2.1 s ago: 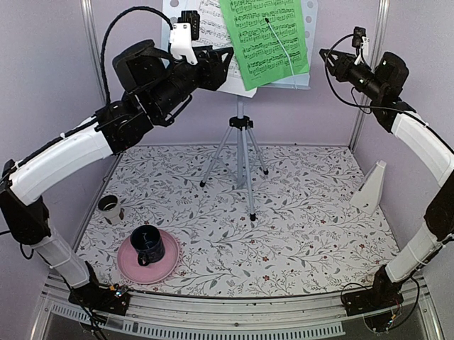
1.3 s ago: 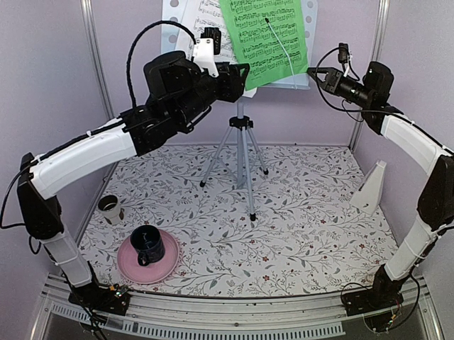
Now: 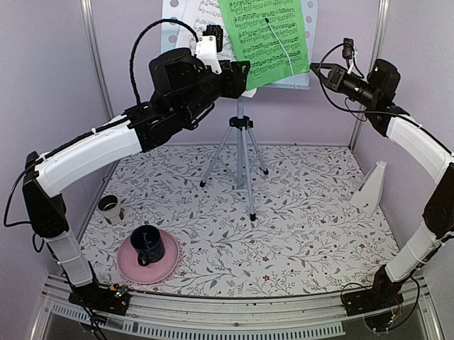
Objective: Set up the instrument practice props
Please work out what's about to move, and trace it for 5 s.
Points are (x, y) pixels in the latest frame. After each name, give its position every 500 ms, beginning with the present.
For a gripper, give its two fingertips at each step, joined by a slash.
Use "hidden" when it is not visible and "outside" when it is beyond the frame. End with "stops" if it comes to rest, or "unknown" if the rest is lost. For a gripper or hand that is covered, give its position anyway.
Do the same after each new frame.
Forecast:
green sheet music: (267, 39) (267, 39) (267, 39) (268, 39) (271, 39) (274, 41) (278, 42) stops
robot's left gripper: (231, 64)/(249, 65) (231, 63)/(249, 64) (233, 70)/(250, 71) (239, 67)/(249, 67) (243, 66)/(243, 66) (242, 51)/(242, 51) (251, 58)/(251, 58) (223, 54)/(242, 59) (152, 35)/(166, 35) (168, 44)/(178, 44) (178, 39)/(184, 39)
robot's right gripper: (311, 66)/(313, 66) (307, 68)/(308, 69) (308, 70)/(308, 70) (308, 71)/(308, 71) (309, 74)/(309, 74) (311, 79)/(311, 79) (310, 86)/(310, 86) (317, 74)/(323, 76) (295, 86)/(300, 88) (272, 101)/(278, 103) (263, 100)/(268, 102)

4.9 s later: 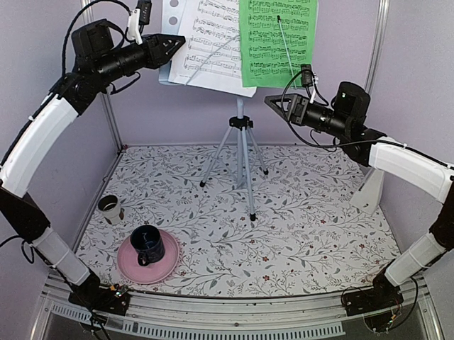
white sheet music: (219, 44) (218, 44) (216, 43) (206, 42) (197, 42) (194, 42) stops
robot's left gripper: (176, 40)/(183, 40) (180, 39)/(185, 39) (191, 37)/(191, 37) (174, 40)/(174, 40) (165, 37)/(165, 37) (154, 39)/(171, 39) (123, 43)/(151, 40) (136, 104)/(163, 105) (157, 129)/(181, 131) stops
robot's right gripper: (265, 100)/(270, 101) (260, 101)/(265, 103) (260, 101)/(265, 103) (261, 100)/(266, 101) (261, 98)/(266, 99) (261, 98)/(266, 99) (264, 95)/(272, 94) (268, 126)/(280, 122) (337, 127)/(361, 137) (367, 148)/(391, 161) (368, 165)/(391, 175)

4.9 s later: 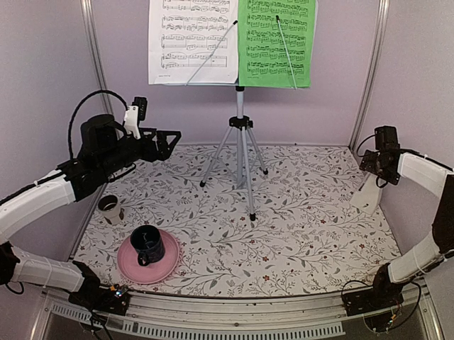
white metronome: (370, 190) (370, 190) (360, 188) (329, 187) (281, 208) (265, 236) (258, 245) (260, 248) (261, 254) stops
robot's left gripper: (157, 131)/(180, 135) (157, 131)/(180, 134) (158, 131)/(180, 134) (164, 136)/(186, 142) (198, 181)/(206, 200) (217, 246)/(214, 270) (223, 245)/(222, 277) (228, 241)/(228, 278) (232, 242)/(229, 274) (235, 243)/(233, 270) (235, 243)/(234, 264)
robot's right gripper: (369, 164)/(392, 174) (368, 170)/(386, 178) (365, 171)/(380, 177) (328, 167)/(342, 165) (278, 205)/(282, 189) (266, 248)/(260, 222) (267, 246)/(260, 218) (273, 250)/(262, 219) (271, 261)/(258, 232) stops

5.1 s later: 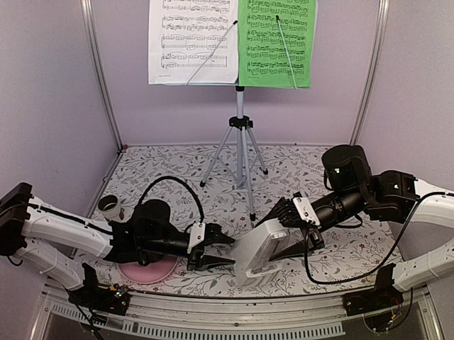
white metronome: (259, 253) (248, 250) (235, 234) (228, 231) (229, 229) (230, 228) (230, 228) (227, 233) (216, 235) (218, 231) (217, 231)
robot's left gripper: (234, 242)/(234, 262) (205, 201)/(218, 231) (179, 185)/(200, 200) (178, 187)/(199, 202) (194, 195)/(210, 216) (212, 191)/(216, 219) (233, 203)/(227, 226) (231, 210)/(227, 229) (219, 210)/(218, 231) (222, 205)/(221, 229) (223, 205)/(222, 228)
robot's right gripper: (268, 258)/(256, 228) (244, 251)/(243, 226) (226, 224)/(235, 205) (218, 218)/(231, 203) (210, 210)/(228, 190) (245, 209)/(255, 189) (264, 217)/(272, 201) (266, 224)/(272, 209) (255, 238)/(259, 228) (244, 240)/(247, 233) (236, 238)/(238, 233)

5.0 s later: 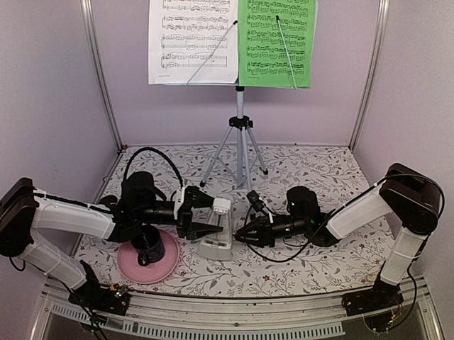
white metronome: (217, 231) (217, 230) (217, 230) (218, 236) (218, 236) (218, 236) (217, 235) (216, 235) (215, 237) (219, 235) (232, 241)
robot's left gripper: (223, 205)/(222, 228) (223, 204)/(222, 228) (223, 204)/(221, 228) (224, 210)/(221, 235) (224, 211)/(221, 236) (224, 210)/(222, 235) (224, 209)/(221, 234) (223, 208)/(220, 233) (227, 219)/(223, 247) (230, 228)/(225, 257) (232, 218)/(230, 243)
robot's right gripper: (236, 237)/(238, 233) (236, 237)/(236, 235) (239, 235)/(239, 235) (239, 236)/(239, 235) (238, 241)/(239, 233) (236, 241)/(238, 232) (236, 240)/(238, 235) (237, 236)/(237, 236) (240, 235)/(241, 235) (245, 234)/(245, 234) (256, 236)/(256, 236)

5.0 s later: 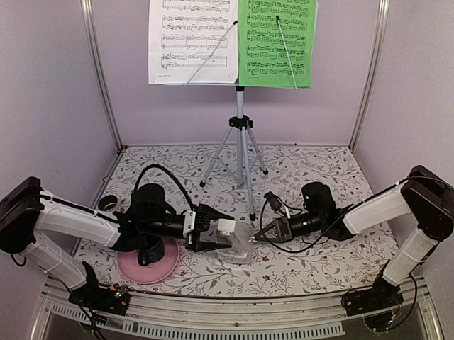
white metronome: (233, 242) (239, 239) (240, 235) (238, 229) (236, 228) (236, 228) (235, 227) (233, 227) (231, 232) (231, 232) (235, 234)
robot's left gripper: (232, 219)/(231, 243) (247, 215)/(244, 237) (247, 211)/(245, 233) (237, 195)/(238, 229) (212, 216)/(219, 239) (232, 250)/(234, 260) (228, 248)/(230, 254) (211, 227)/(217, 234) (206, 211)/(218, 239) (217, 202)/(234, 224) (231, 209)/(241, 224)
robot's right gripper: (257, 237)/(257, 237) (260, 240)/(260, 240) (258, 240)/(261, 241) (260, 238)/(266, 240) (256, 199)/(262, 199) (243, 176)/(247, 177) (236, 190)/(238, 191) (243, 210)/(245, 210) (251, 226)/(254, 227) (256, 204)/(261, 203) (260, 199)/(267, 197)

